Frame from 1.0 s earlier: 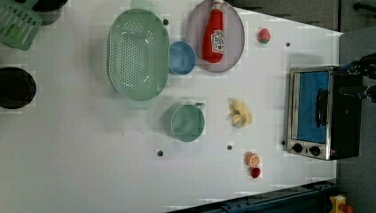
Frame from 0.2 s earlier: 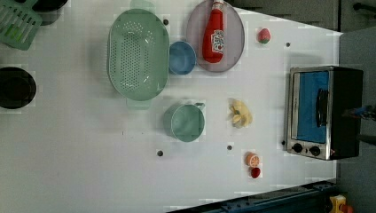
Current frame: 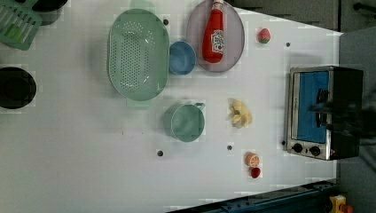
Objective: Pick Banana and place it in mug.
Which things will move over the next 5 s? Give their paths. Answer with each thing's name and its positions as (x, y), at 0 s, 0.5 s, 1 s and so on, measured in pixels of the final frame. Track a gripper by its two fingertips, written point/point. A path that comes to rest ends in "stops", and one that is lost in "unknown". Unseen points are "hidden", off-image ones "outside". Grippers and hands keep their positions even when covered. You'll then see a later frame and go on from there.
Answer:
yellow peeled plush banana: (240, 114) (240, 114) (240, 114) (240, 114) (241, 112) (269, 111) (300, 112) (265, 125) (224, 128) (204, 126) (188, 123)
black robot gripper: (324, 128)/(309, 108) (248, 130)/(249, 126) (237, 121)/(238, 117) (234, 120)/(235, 117) (236, 118)/(237, 115) (263, 118)/(265, 114) (292, 119)/(294, 116) (256, 133)/(263, 126) (216, 135)/(223, 128) (201, 130)/(207, 124) (191, 123)/(197, 118)

